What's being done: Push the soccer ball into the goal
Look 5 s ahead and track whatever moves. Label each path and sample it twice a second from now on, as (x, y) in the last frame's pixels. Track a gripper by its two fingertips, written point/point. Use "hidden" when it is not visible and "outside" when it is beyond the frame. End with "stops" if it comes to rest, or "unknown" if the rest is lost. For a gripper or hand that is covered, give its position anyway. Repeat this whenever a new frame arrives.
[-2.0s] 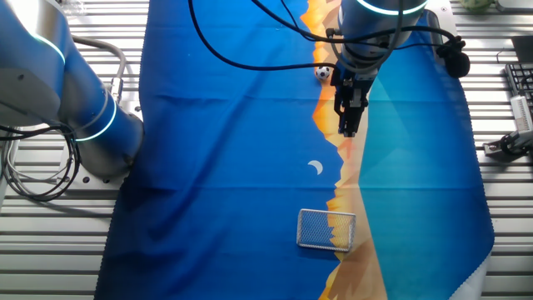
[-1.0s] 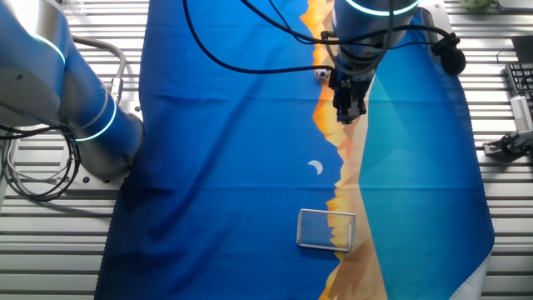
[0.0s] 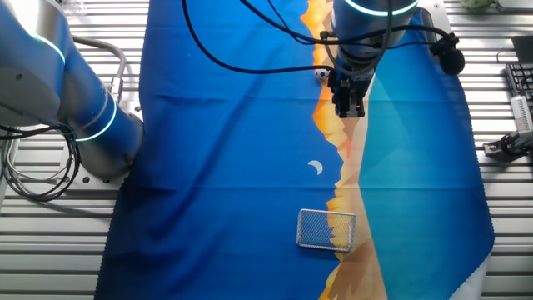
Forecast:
gripper: (341, 113)/(341, 114) (341, 113)/(341, 114) (341, 113)/(341, 114) (339, 106)/(339, 106) (335, 97)/(335, 97) (335, 97)/(335, 97) (336, 97)/(336, 97) (335, 97)/(335, 97) (335, 98)/(335, 98) (336, 102)/(336, 102) (337, 106)/(337, 106)

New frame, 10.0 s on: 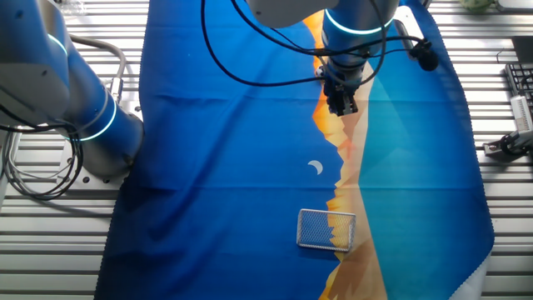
gripper: (335, 111)/(335, 111) (334, 111)/(334, 111) (334, 111)/(334, 111) (334, 111)/(334, 111) (334, 111)/(334, 111) (333, 112)/(333, 112) (331, 112)/(331, 112) (330, 112)/(330, 112) (329, 112)/(329, 112) (326, 113)/(326, 113) (318, 109)/(318, 109)

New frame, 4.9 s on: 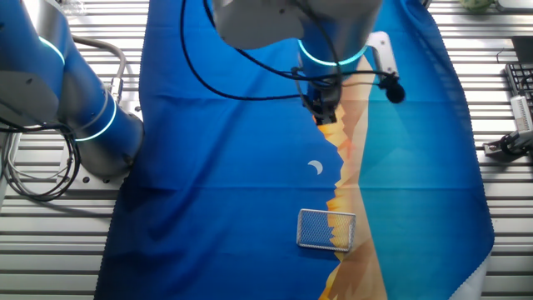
gripper: (319, 115)/(319, 115) (319, 92)/(319, 92) (323, 64)/(323, 64) (322, 47)/(322, 47) (322, 46)/(322, 46) (322, 51)/(322, 51) (323, 54)/(323, 54) (323, 55)/(323, 55) stops

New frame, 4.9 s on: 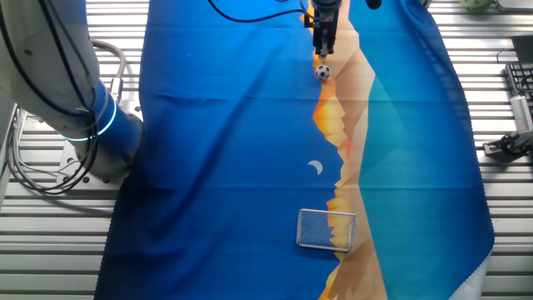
small black and white soccer ball: (323, 73) (323, 73) (323, 73) (323, 77) (322, 86) (322, 94) (322, 94) (322, 94) (322, 98) (323, 110) (324, 141)
gripper: (324, 59)/(324, 59) (323, 61)/(323, 61) (323, 62)/(323, 62) (322, 65)/(322, 65) (319, 77)/(319, 77) (320, 77)/(320, 77) (321, 80)/(321, 80) (325, 81)/(325, 81) (326, 84)/(326, 84) (319, 100)/(319, 100) (320, 105)/(320, 105)

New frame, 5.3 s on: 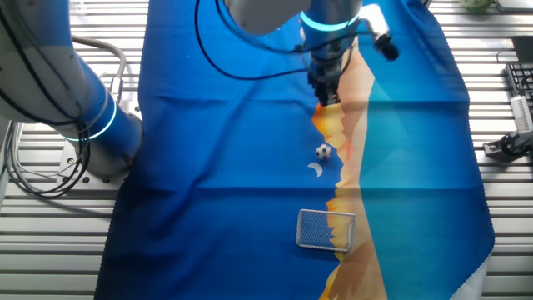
gripper: (324, 104)/(324, 104) (325, 104)/(325, 104) (322, 108)/(322, 108) (323, 113)/(323, 113) (325, 119)/(325, 119) (320, 122)/(320, 122) (319, 123)/(319, 123) stops

